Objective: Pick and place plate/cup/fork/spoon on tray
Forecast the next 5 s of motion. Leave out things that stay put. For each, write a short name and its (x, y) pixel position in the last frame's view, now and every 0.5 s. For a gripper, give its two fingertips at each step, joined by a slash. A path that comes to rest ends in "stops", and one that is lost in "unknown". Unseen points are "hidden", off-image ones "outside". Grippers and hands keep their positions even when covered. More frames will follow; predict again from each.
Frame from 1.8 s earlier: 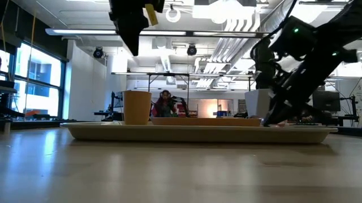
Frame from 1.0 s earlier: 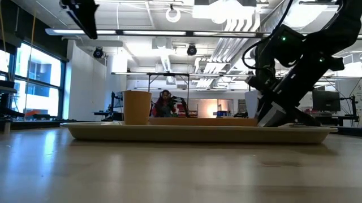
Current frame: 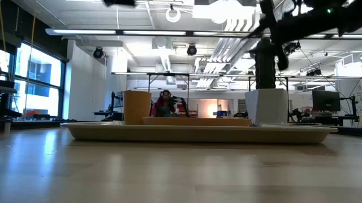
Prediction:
robot's left gripper: (134, 9)/(133, 6) outside outside outside outside outside outside outside (136, 36)/(136, 36) (133, 44)/(133, 44) (137, 15)/(137, 15)
robot's right gripper: (241, 42)/(244, 52) outside/(207, 4) outside outside outside outside outside (265, 0)/(265, 0) (289, 58)/(289, 58) (255, 85)/(255, 85) (205, 102)/(205, 102)

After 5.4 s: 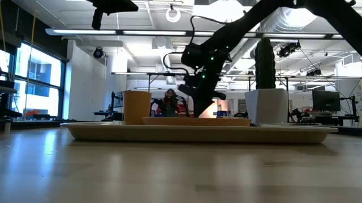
beige tray: (199, 133) (199, 133) (188, 137) stops
orange cup: (137, 109) (137, 109) (125, 109) stops
metal spoon: (253, 125) (253, 125) (260, 127) stops
robot's left gripper: (138, 9)/(138, 9) (138, 10)/(138, 10) (138, 10)/(138, 10) (131, 9)/(131, 9) (128, 16)/(128, 16) (118, 26)/(118, 26) (105, 44)/(105, 44) (101, 34)/(101, 34) (88, 28)/(88, 28) (89, 40)/(89, 40) (87, 42)/(87, 42)
robot's right gripper: (195, 117)/(195, 117) (203, 125)/(203, 125) (202, 127)/(202, 127) (204, 72)/(204, 72) (245, 15)/(245, 15) (277, 4)/(277, 4) (278, 13)/(278, 13) (292, 17)/(292, 17) (287, 42)/(287, 42) (302, 27)/(302, 27) (307, 22)/(307, 22)

